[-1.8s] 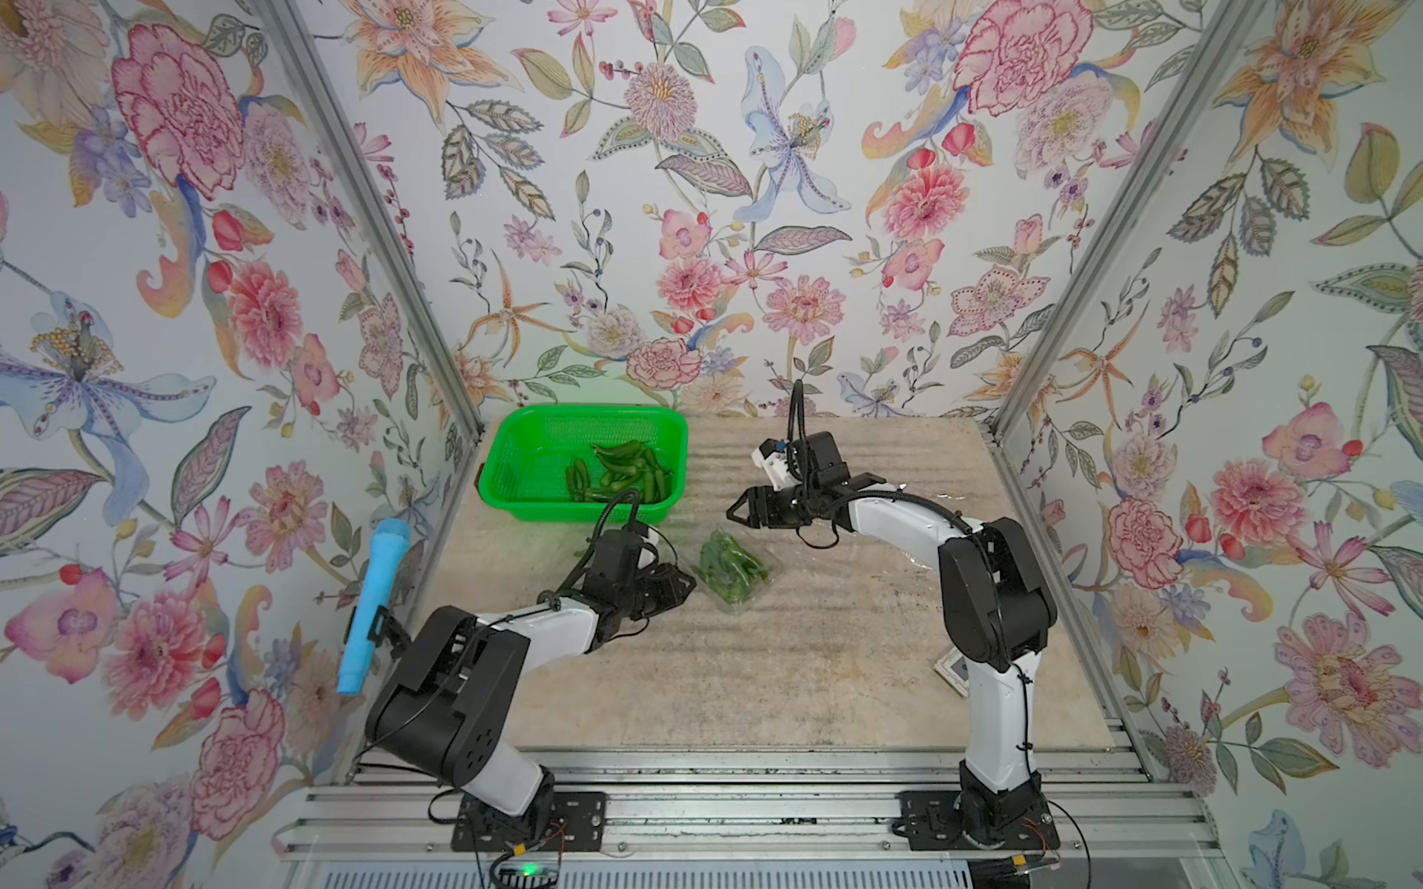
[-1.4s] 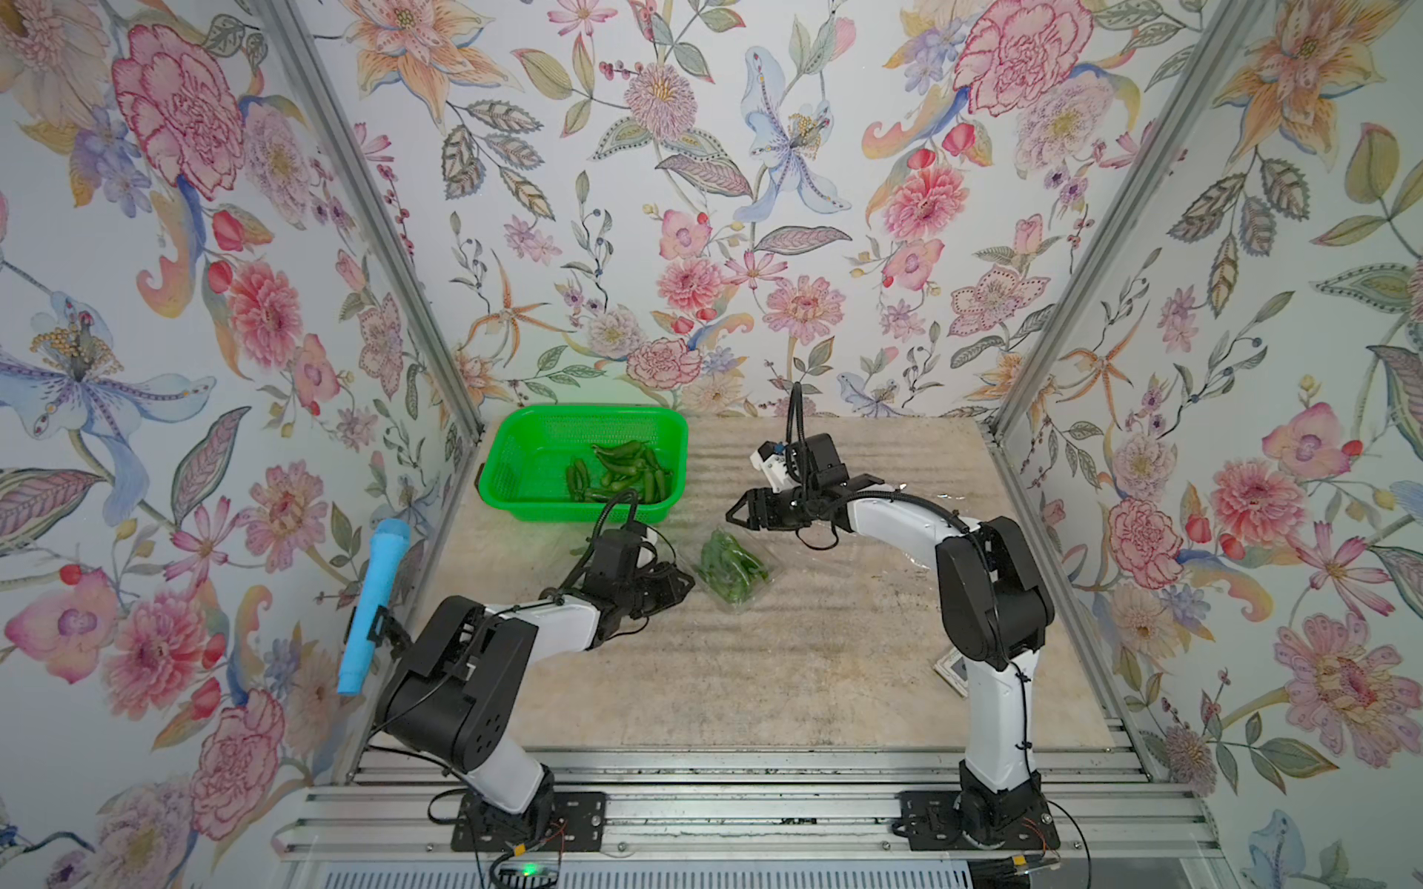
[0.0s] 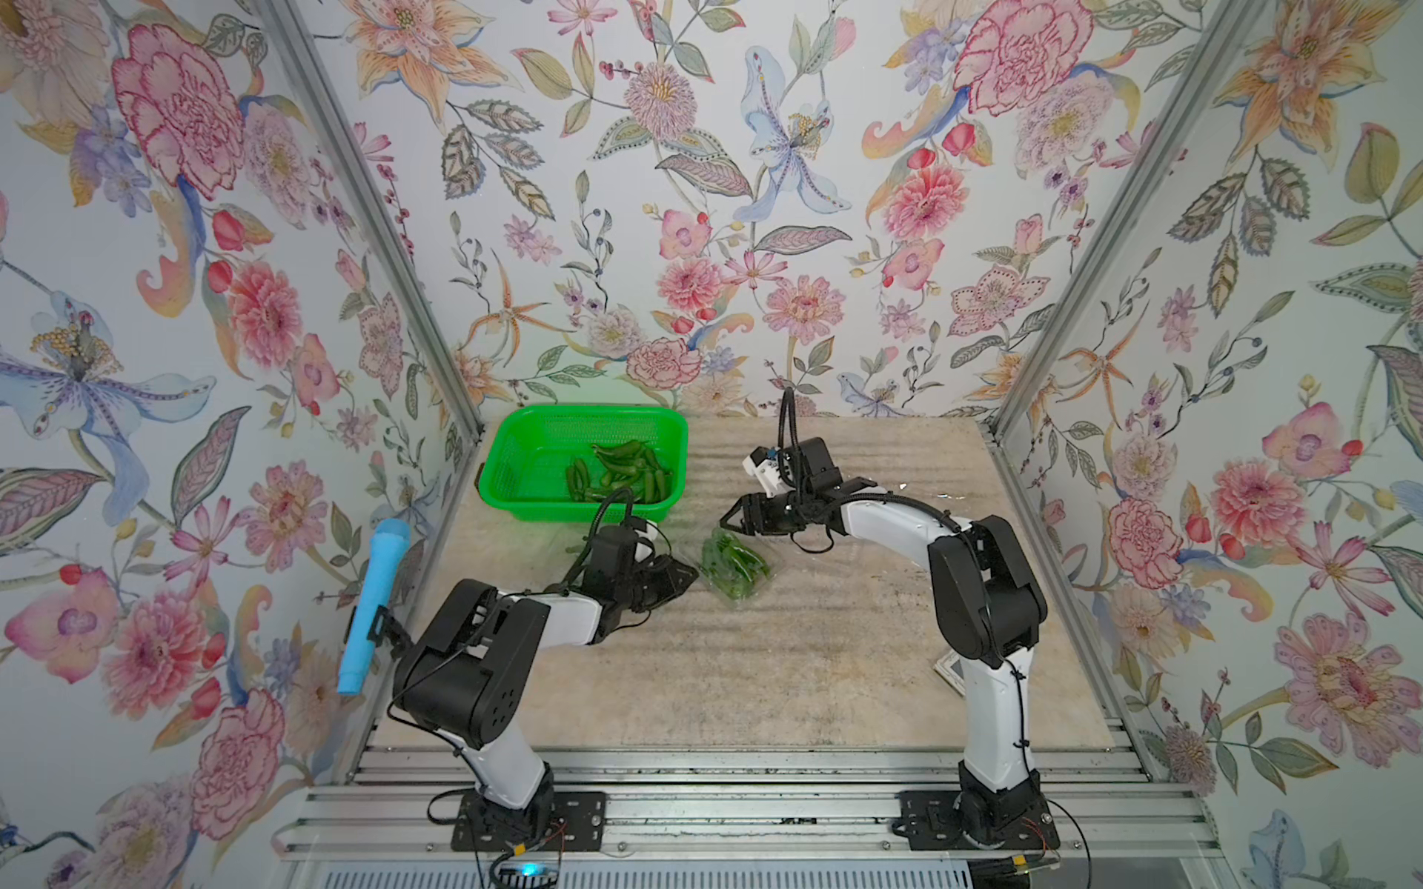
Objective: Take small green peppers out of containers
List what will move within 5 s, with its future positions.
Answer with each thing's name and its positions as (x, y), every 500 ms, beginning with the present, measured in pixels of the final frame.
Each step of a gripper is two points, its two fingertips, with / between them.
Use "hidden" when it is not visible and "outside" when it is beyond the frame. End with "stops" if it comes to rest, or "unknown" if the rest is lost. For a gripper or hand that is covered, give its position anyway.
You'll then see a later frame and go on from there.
robot's right gripper: (720, 525)/(739, 525) (714, 528)/(732, 528) (713, 526)/(738, 521) (722, 536)/(753, 520) (696, 581)/(726, 560) (688, 588)/(716, 569) (692, 583)/(715, 568) stops

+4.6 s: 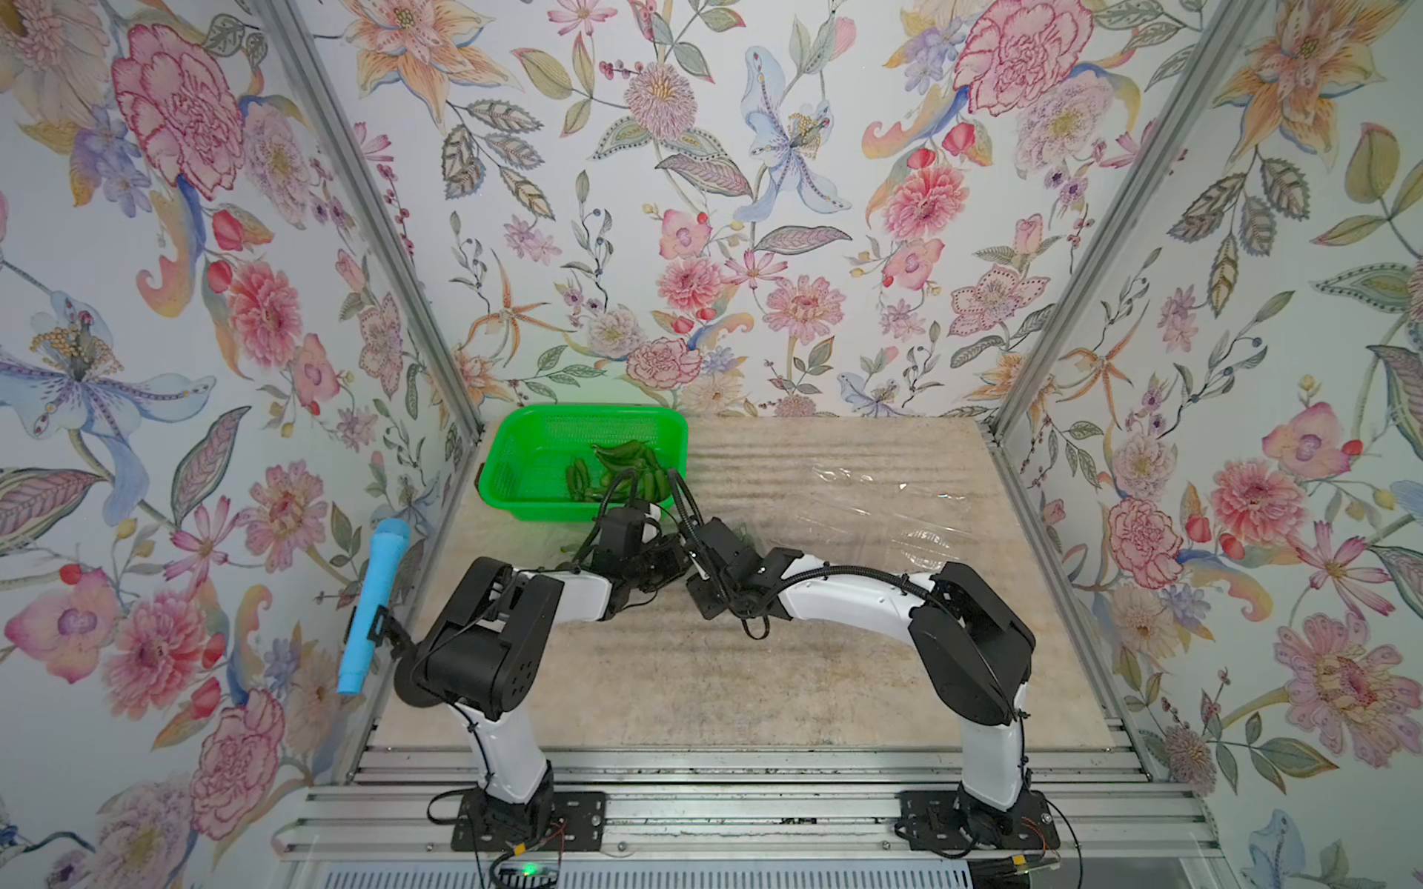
robot's right gripper: (696, 589)/(713, 578) (702, 585)/(715, 577) (708, 580)/(715, 576) (708, 580)/(715, 576) (719, 577)/(723, 576) (721, 576)/(721, 576) (734, 559)/(734, 559) (753, 510)/(753, 510) (718, 549)/(736, 532) (709, 598)/(729, 572) (703, 610)/(723, 580)

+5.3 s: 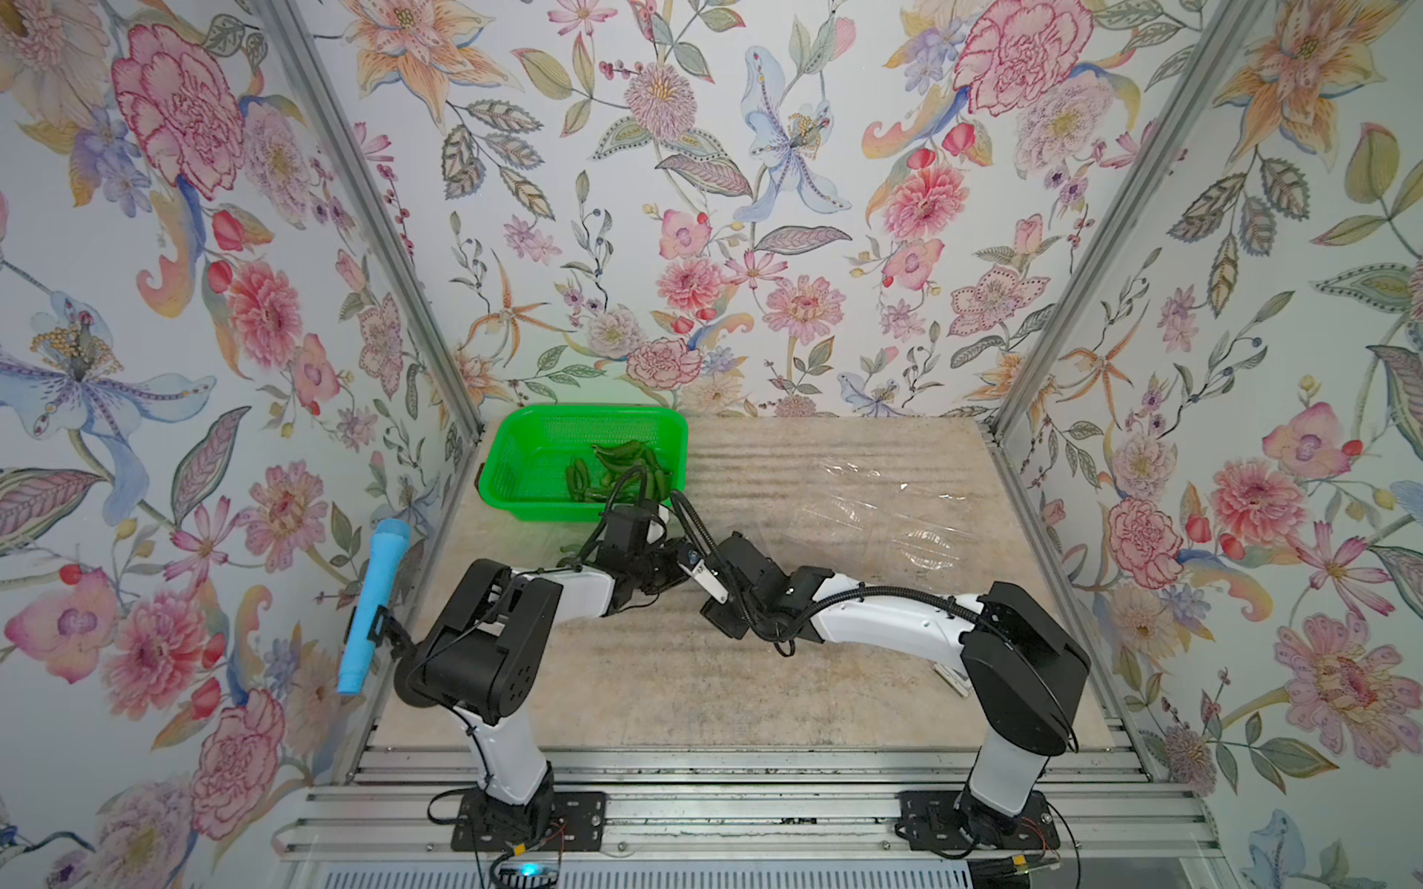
clear plastic clamshell container: (727, 571) (727, 571) (726, 569) (725, 566) (722, 559) (720, 550) stops
robot's left gripper: (701, 563)/(701, 563) (702, 561)/(702, 561) (702, 561)/(702, 561) (703, 559)/(703, 559) (703, 559)/(703, 559) (702, 558)/(702, 558) (697, 558)/(697, 558) (687, 560)/(689, 560) (682, 560)/(689, 557) (674, 547)/(687, 542) (657, 526)/(674, 521)
robot's right gripper: (710, 608)/(730, 579) (719, 598)/(739, 571) (728, 577)/(745, 558) (728, 564)/(740, 551) (729, 565)/(741, 553) (735, 546)/(736, 545) (746, 519)/(746, 519) (742, 477)/(759, 472) (742, 467)/(778, 456) (748, 470)/(777, 459) (710, 543)/(729, 531)

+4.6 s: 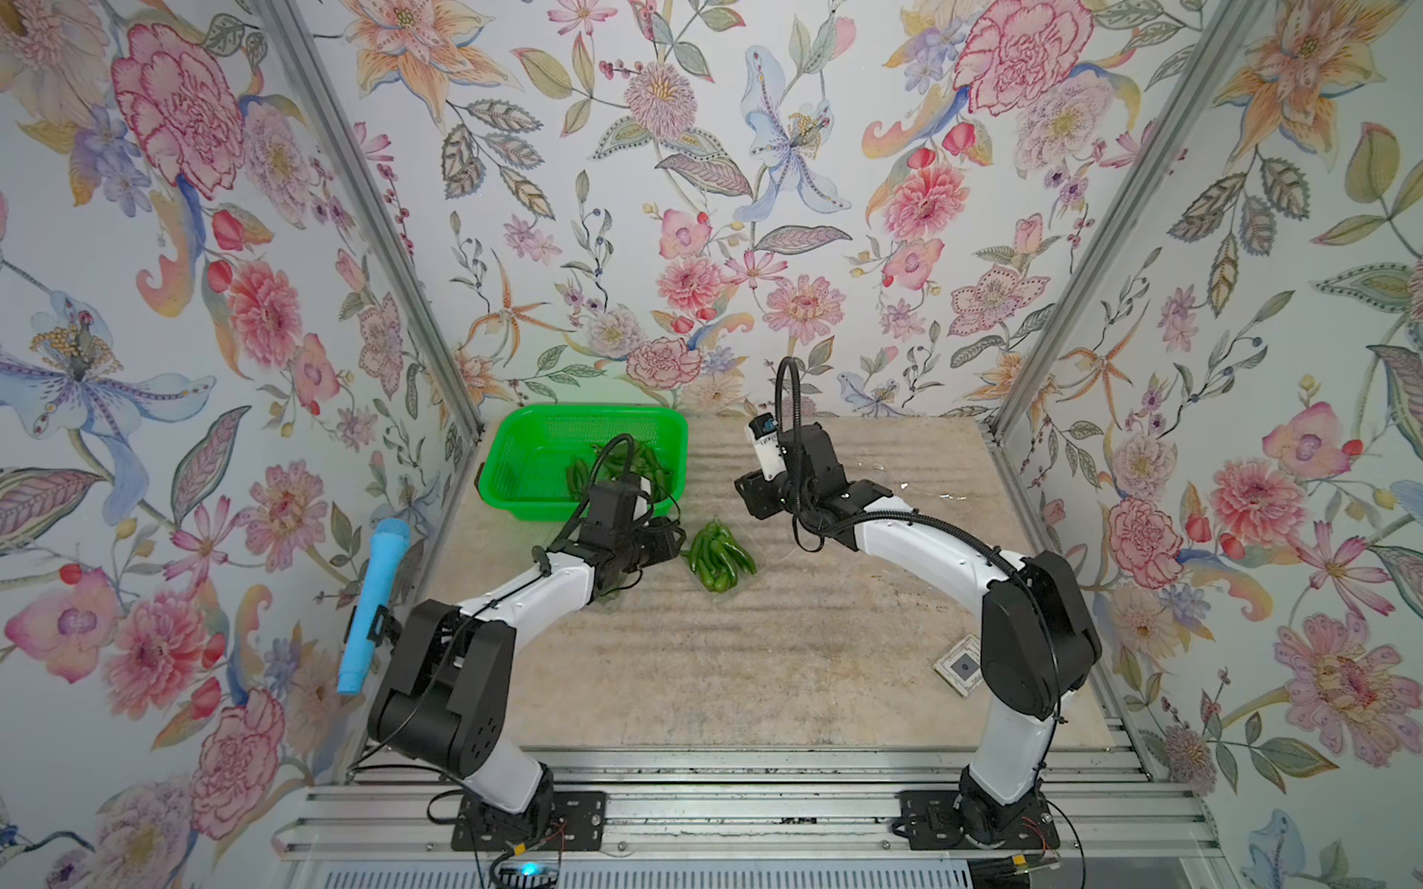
small green pepper: (727, 553) (722, 553) (719, 553) (707, 533) (654, 443) (645, 455) (640, 471) stops
robot's left gripper: (669, 539)/(683, 534) (653, 525)/(671, 520) (644, 519)/(663, 514) (627, 510)/(645, 505) (607, 493)/(625, 486) (604, 500)/(623, 494) (652, 521)/(671, 518) stops
robot's right gripper: (736, 485)/(760, 474) (708, 554)/(726, 543) (717, 560)/(724, 555) (712, 543)/(717, 539) (649, 443)/(654, 440) (645, 458)/(666, 445) (689, 496)/(708, 486) (702, 533)/(718, 528) (706, 533)/(720, 529) (697, 532)/(711, 529) (690, 531)/(701, 528)

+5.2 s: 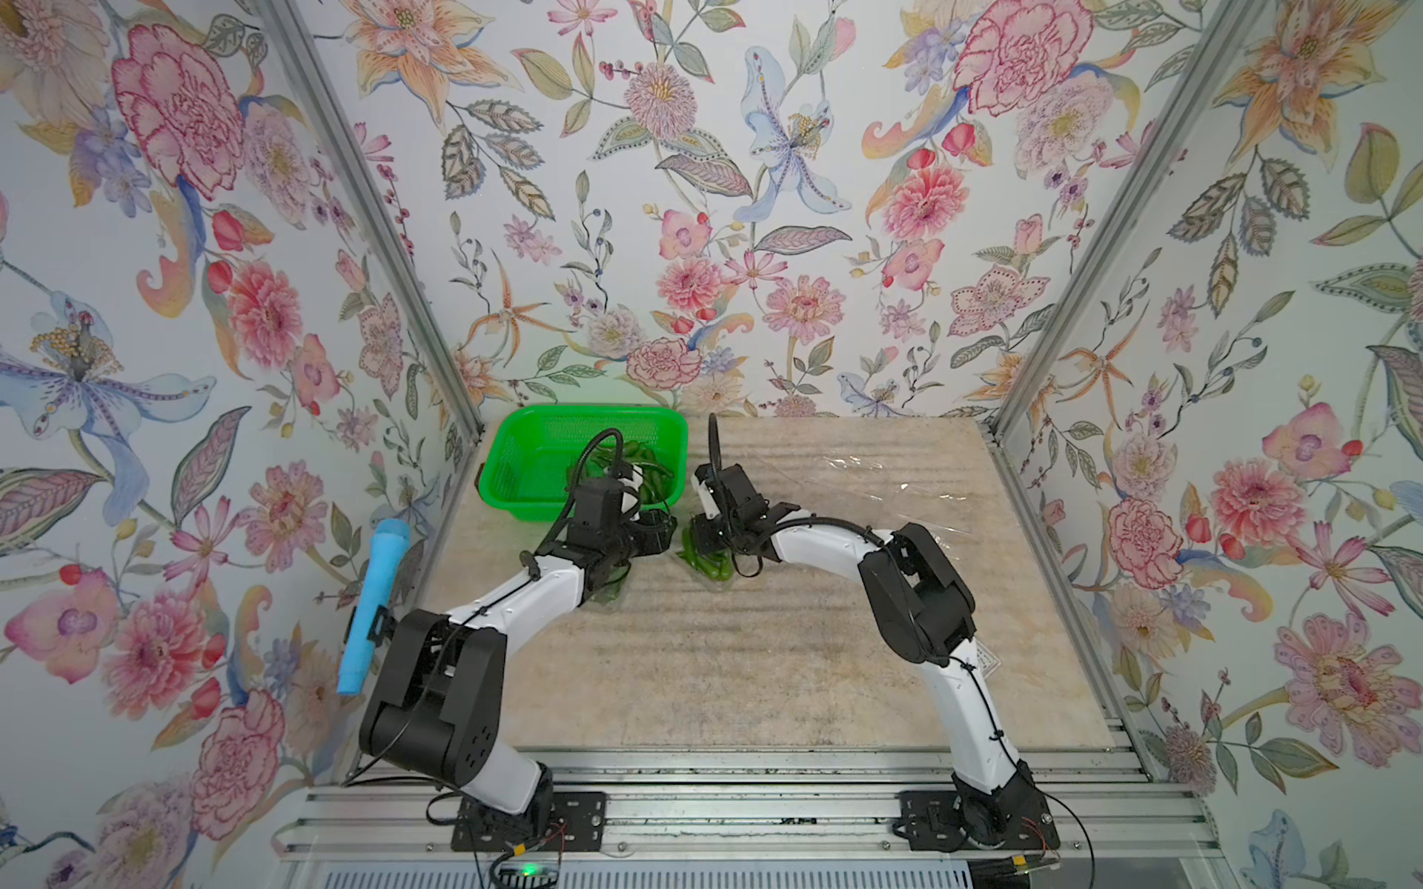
small green pepper: (705, 542) (696, 522) (662, 467) (651, 471) stops
small green pepper: (700, 553) (699, 548) (698, 547) (698, 547) (698, 547) (695, 544) (687, 532) (681, 511) (665, 484) (645, 467) (634, 473)
robot's left gripper: (655, 524)/(674, 521) (636, 514)/(655, 509) (602, 461)/(621, 455) (606, 495)/(625, 489) (658, 527)/(677, 524) (648, 526)/(668, 522) (638, 523)/(657, 519) (630, 520)/(650, 516) (609, 482)/(628, 476) (614, 481)/(633, 475) (659, 519)/(678, 516)
robot's right gripper: (693, 531)/(700, 529) (689, 520)/(696, 517) (640, 436)/(647, 433) (661, 463)/(677, 455) (693, 512)/(707, 503) (680, 550)/(692, 543) (677, 548)/(683, 544) (681, 542)/(686, 539) (655, 474)/(660, 471) (639, 460)/(657, 450) (687, 500)/(704, 488)

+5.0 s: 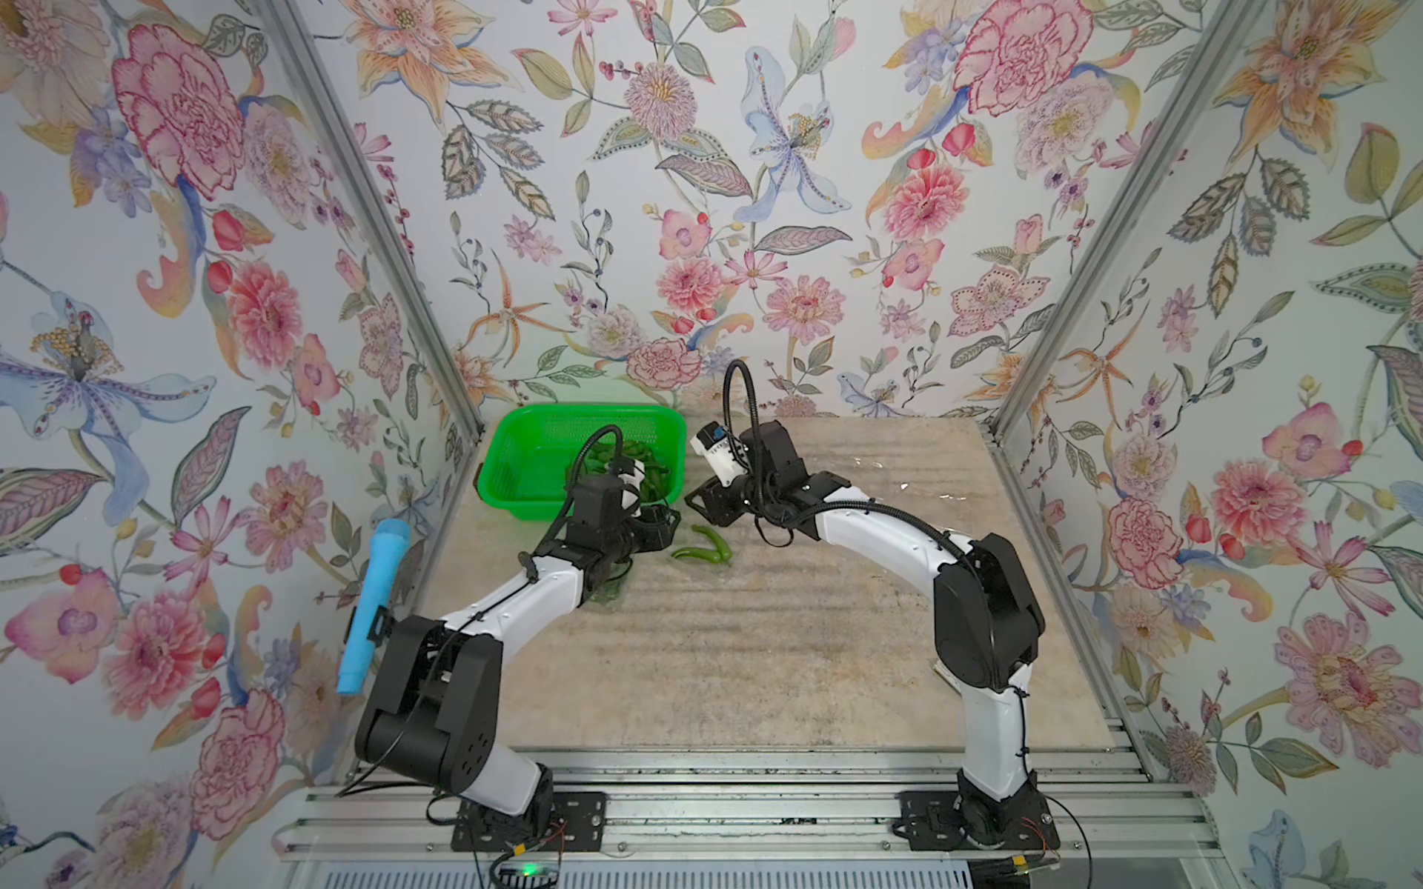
small green pepper: (700, 556) (700, 556) (702, 563) (701, 568) (702, 559) (690, 524) (654, 473) (635, 485) (631, 487) (631, 487) hidden
robot's left gripper: (659, 519)/(678, 516) (677, 543)/(696, 541) (664, 532)/(684, 528) (659, 528)/(678, 525) (632, 511)/(651, 507) (604, 469)/(624, 463) (589, 470)/(609, 463) (570, 532)/(590, 522) (545, 610)/(561, 594) (535, 624)/(549, 606) (536, 613)/(549, 595)
robot's right gripper: (687, 500)/(704, 488) (709, 545)/(723, 536) (703, 544)/(716, 537) (707, 553)/(715, 547) (708, 553)/(714, 549) (687, 468)/(693, 464) (643, 437)/(661, 428) (656, 468)/(676, 456) (618, 551)/(636, 532) (604, 551)/(622, 528) (592, 540)/(611, 517)

